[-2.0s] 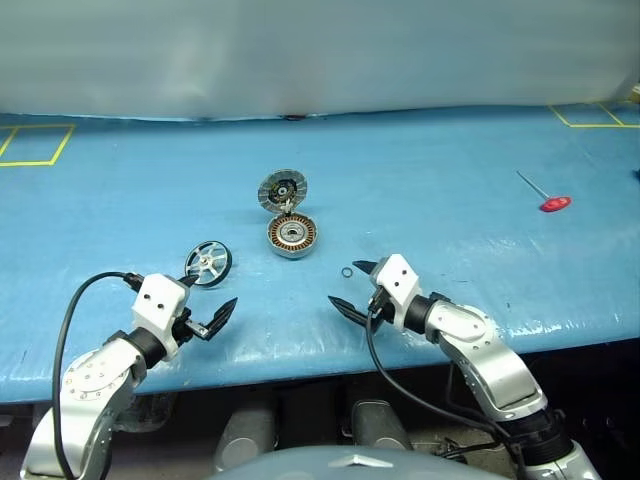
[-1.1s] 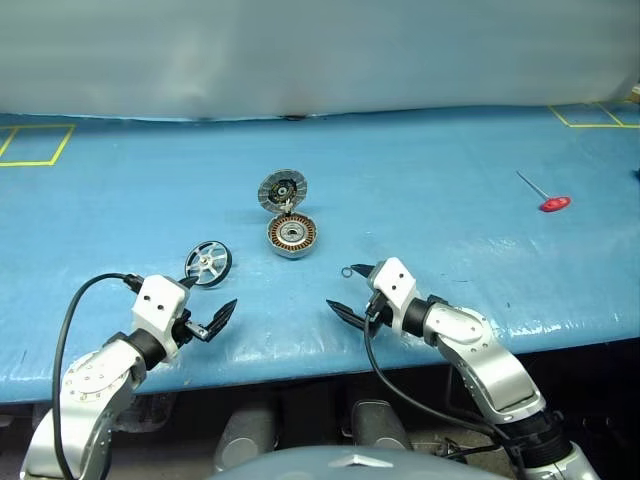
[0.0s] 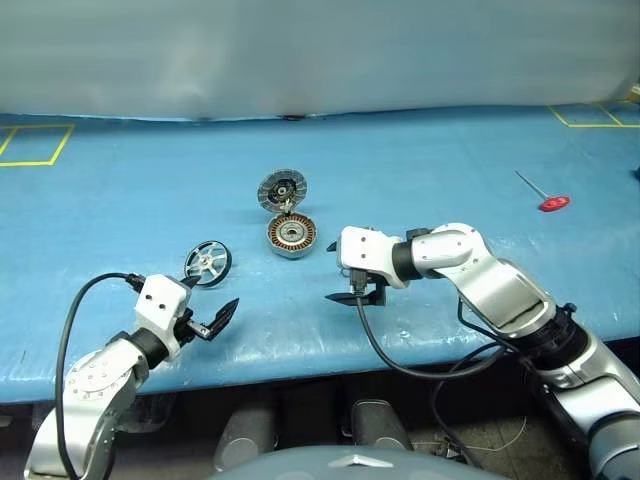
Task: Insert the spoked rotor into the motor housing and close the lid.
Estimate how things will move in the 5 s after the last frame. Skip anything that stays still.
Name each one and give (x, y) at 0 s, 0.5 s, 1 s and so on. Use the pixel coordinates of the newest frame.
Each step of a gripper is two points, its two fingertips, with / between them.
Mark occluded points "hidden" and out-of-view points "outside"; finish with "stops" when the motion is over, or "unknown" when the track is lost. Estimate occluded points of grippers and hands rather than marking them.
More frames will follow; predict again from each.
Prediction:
motor housing with copper coils: (292, 235) (292, 235) (290, 235) (287, 235) (287, 235) (288, 235) (285, 244) (280, 266) (280, 276) stops
round grey motor lid: (283, 191) (283, 191) (280, 190) (277, 191) (277, 191) (280, 190) (280, 199) (275, 222) (270, 232) (261, 236) (260, 237)
left gripper: (201, 275)/(240, 297) (201, 283)/(240, 305) (204, 288)/(243, 310) (205, 288)/(244, 310) (207, 292)/(246, 313) (208, 291)/(247, 312) (211, 290)/(249, 311) (214, 288)/(252, 310) stops
right gripper: (326, 250)/(324, 297) (301, 228)/(301, 272) (289, 219)/(293, 260) (284, 219)/(294, 260) (283, 220)/(296, 260) (283, 227)/(291, 249) (281, 236)/(289, 258) (276, 258)/(285, 280) (277, 268)/(286, 289) (276, 260)/(290, 302) (277, 259)/(291, 301)

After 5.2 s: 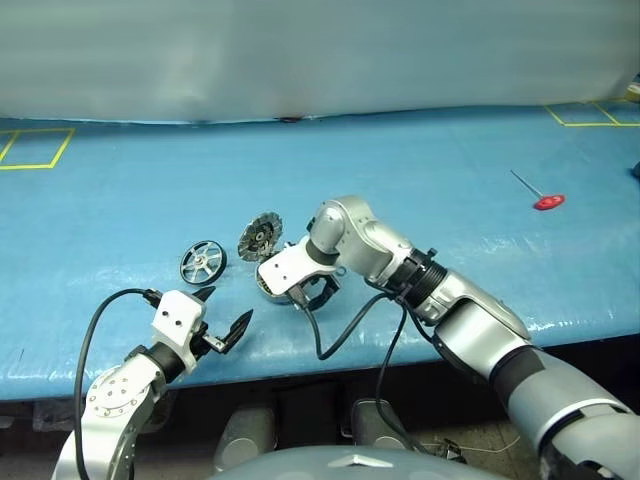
small dark ring: (340, 271) (340, 271) (342, 271) (344, 271) (344, 271) (341, 268) (336, 260) (332, 253) (315, 244) (290, 254) (282, 270)
left gripper: (216, 286)/(254, 309) (217, 284)/(255, 307) (220, 283)/(257, 306) (224, 284)/(259, 307) (224, 289)/(258, 312) (223, 289)/(258, 312) (224, 289)/(259, 313) (226, 288)/(260, 313) (230, 288)/(266, 314) (235, 287)/(271, 313) (236, 289)/(272, 315)
right gripper: (278, 259)/(292, 301) (281, 250)/(296, 294) (287, 231)/(302, 277) (322, 211)/(316, 249) (363, 226)/(327, 249) (353, 252)/(322, 269) (345, 248)/(322, 261) (336, 244)/(323, 253) (317, 236)/(308, 245) (293, 245)/(284, 253) (285, 262)/(277, 268)

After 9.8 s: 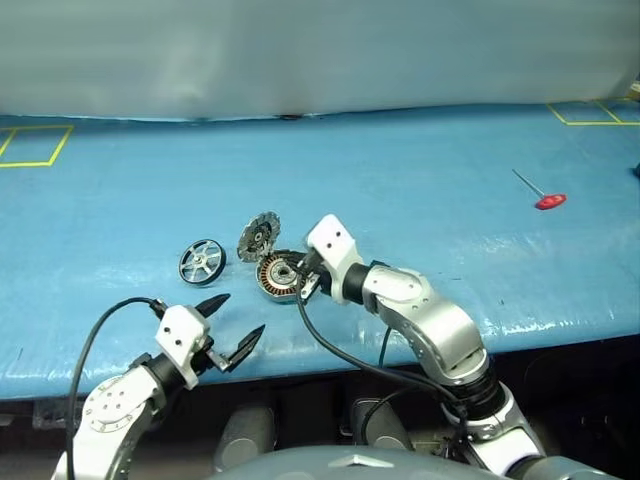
left gripper: (231, 294)/(266, 324) (182, 275)/(203, 295) (163, 255)/(178, 267) (167, 240)/(192, 260) (186, 260)/(209, 270) (193, 260)/(208, 263) (198, 258)/(212, 261) (204, 256)/(215, 260) (206, 254)/(218, 258) stops
right gripper: (284, 253)/(280, 256) (289, 260)/(285, 263) (274, 269)/(270, 272) (271, 271)/(267, 274) stops

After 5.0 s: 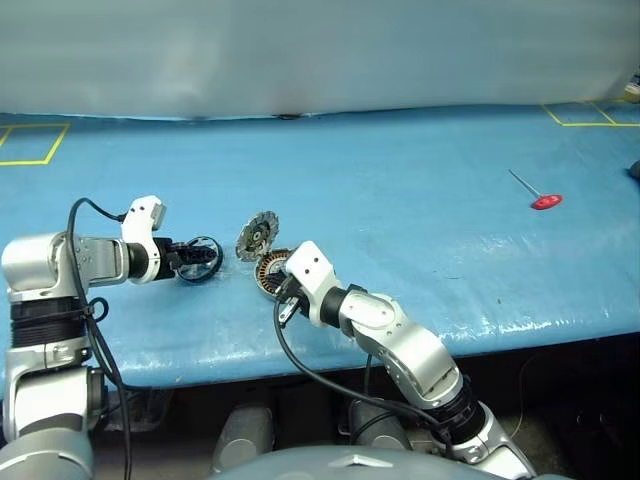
left gripper: (205, 251)/(217, 254) (204, 249)/(215, 252) (203, 236)/(211, 239) (203, 248)/(214, 251) (201, 232)/(210, 235) (208, 239)/(217, 242) (190, 216)/(201, 231) (204, 218)/(220, 251) (202, 232)/(214, 264) (200, 245)/(207, 276) (204, 239)/(216, 266)

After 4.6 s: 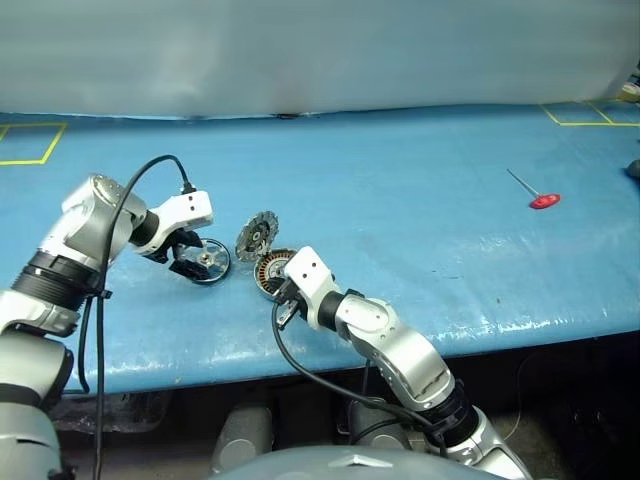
left gripper: (204, 247)/(210, 276) (203, 238)/(217, 263) (203, 233)/(222, 254) (200, 245)/(218, 262) (199, 252)/(216, 267) (204, 238)/(223, 253) (195, 231)/(212, 255) (191, 227)/(197, 262) (197, 241)/(191, 278) (199, 246)/(195, 281) (200, 242)/(197, 274)

